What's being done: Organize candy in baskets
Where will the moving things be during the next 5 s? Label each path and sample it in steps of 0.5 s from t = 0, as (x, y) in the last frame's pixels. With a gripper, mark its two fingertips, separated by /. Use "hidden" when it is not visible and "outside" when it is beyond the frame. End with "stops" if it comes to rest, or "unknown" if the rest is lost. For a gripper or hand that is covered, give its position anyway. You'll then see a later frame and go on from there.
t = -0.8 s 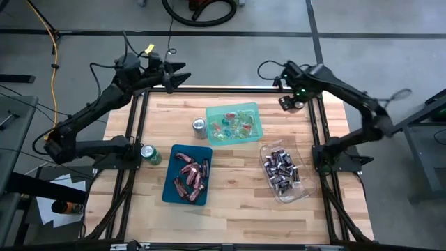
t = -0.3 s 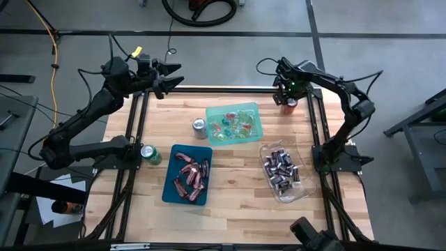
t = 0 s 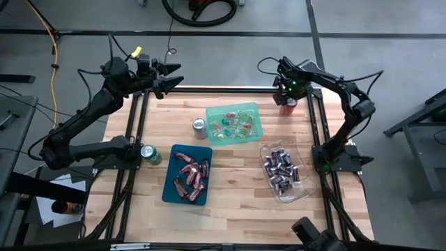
robot's left gripper: (181, 66)/(183, 77) (180, 65)/(183, 76) (182, 77)/(183, 88) (181, 109)/(179, 112) (169, 119)/(169, 119) (168, 128)/(168, 128) (168, 131)/(168, 131) (168, 131)/(168, 131) (173, 136)/(173, 136) (176, 145)/(176, 145) (176, 146)/(176, 146)
robot's right gripper: (283, 105)/(294, 101) (283, 100)/(295, 95) (277, 91)/(288, 86) (265, 96)/(268, 93) (259, 110)/(259, 110) (263, 118)/(263, 118) (275, 151)/(275, 151) (280, 147)/(280, 147) (279, 144)/(279, 144) (277, 151)/(277, 151) (277, 149)/(277, 149)

